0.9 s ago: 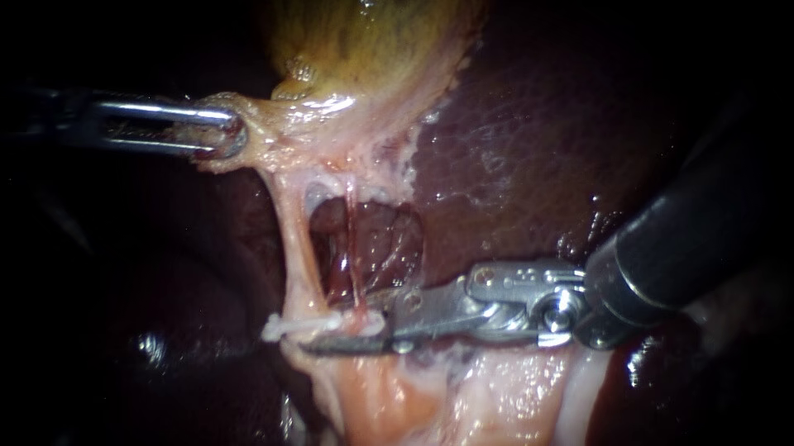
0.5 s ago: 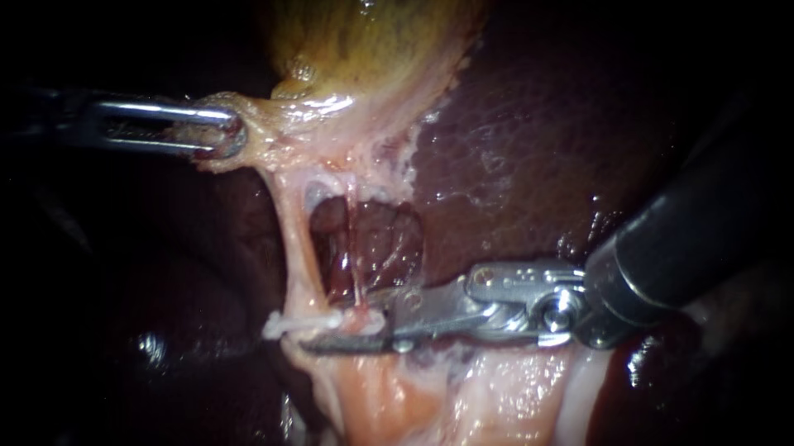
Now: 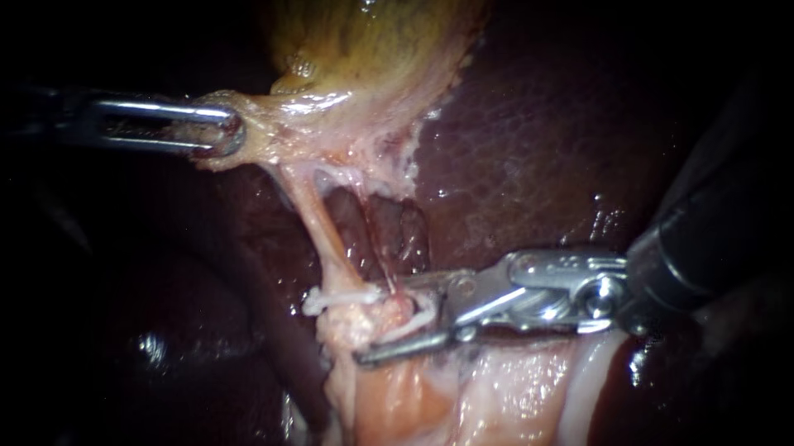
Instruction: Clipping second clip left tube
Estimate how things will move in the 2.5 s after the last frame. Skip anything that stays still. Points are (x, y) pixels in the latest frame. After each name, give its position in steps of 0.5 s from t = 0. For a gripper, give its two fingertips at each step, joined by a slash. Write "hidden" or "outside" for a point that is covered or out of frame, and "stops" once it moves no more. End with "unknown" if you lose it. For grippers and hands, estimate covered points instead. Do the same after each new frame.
white surgical clip: (403, 313) (435, 284) (412, 288) (380, 287) (346, 296) (326, 326)
white surgical clip: (342, 299) (326, 306) (326, 306) (325, 306) (321, 313) (314, 331)
pale pink tissue tube: (324, 238) (314, 242) (314, 242) (313, 242) (310, 246) (305, 256)
right gripper: (367, 285)/(356, 359) (395, 258)/(387, 330) (370, 262)/(361, 333) (339, 261)/(329, 331) (305, 269)/(296, 339) (276, 300)/(275, 374)

